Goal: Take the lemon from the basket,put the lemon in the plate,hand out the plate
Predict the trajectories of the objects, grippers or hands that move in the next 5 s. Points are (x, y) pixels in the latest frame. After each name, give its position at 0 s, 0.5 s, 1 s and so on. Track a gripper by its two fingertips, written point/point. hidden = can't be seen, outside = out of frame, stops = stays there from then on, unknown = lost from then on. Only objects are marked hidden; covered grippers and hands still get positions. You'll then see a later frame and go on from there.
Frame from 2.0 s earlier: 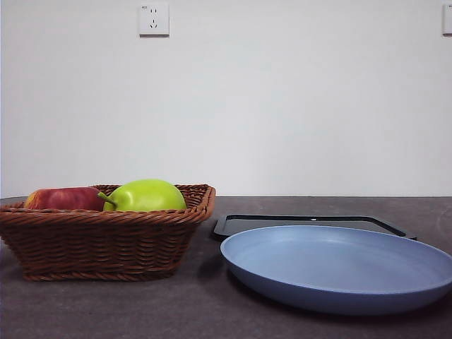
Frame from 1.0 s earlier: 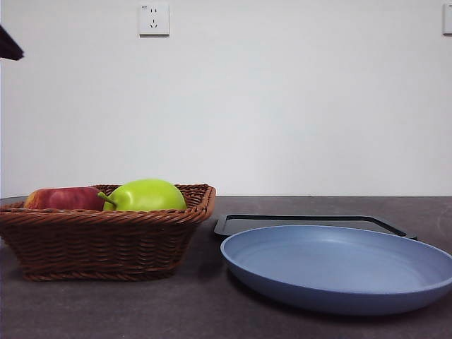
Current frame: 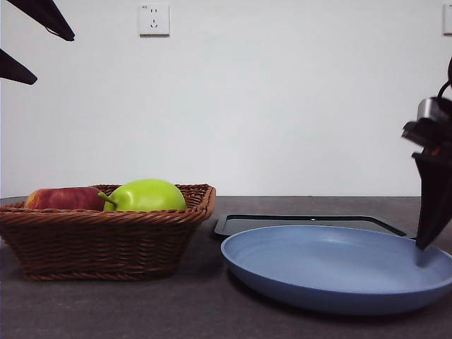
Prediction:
blue plate: (339, 268) (342, 258) (347, 191) (350, 150) (350, 150) (349, 190) (338, 200) (336, 194) (342, 197) (319, 186) (307, 218)
yellow lemon: hidden hidden hidden hidden hidden (189, 43) (311, 99) (322, 163) (338, 171) (317, 171) (307, 205)
left gripper: (35, 81)/(73, 38) (52, 65)/(84, 16) (79, 95)/(119, 61) (110, 175)/(155, 169) (108, 215)/(146, 210) (167, 54)/(216, 38) (286, 112)/(349, 97) (290, 151)/(354, 143) (272, 81)/(331, 49) outside outside
right gripper: (420, 248)/(451, 260) (424, 245)/(442, 255) (432, 183)/(443, 192) (441, 144)/(450, 154) (441, 144)/(451, 154) (438, 184)/(448, 194) (425, 193)/(436, 203) (423, 190)/(434, 201) (436, 195)/(446, 204) (382, 184)/(389, 189) (365, 213)/(372, 218)

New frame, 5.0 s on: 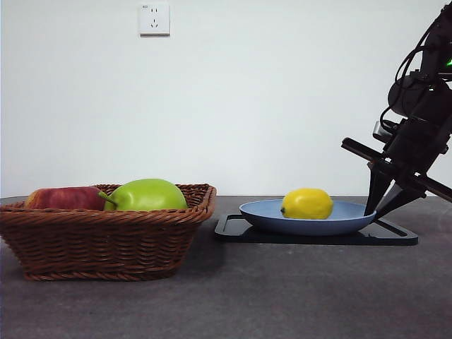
left gripper: outside outside outside (57, 18)/(81, 0) (24, 8)/(43, 0) outside outside outside outside outside outside
right gripper: (365, 216)/(371, 221) (369, 146)/(392, 156) (354, 27)/(379, 32) outside outside outside outside outside outside outside outside

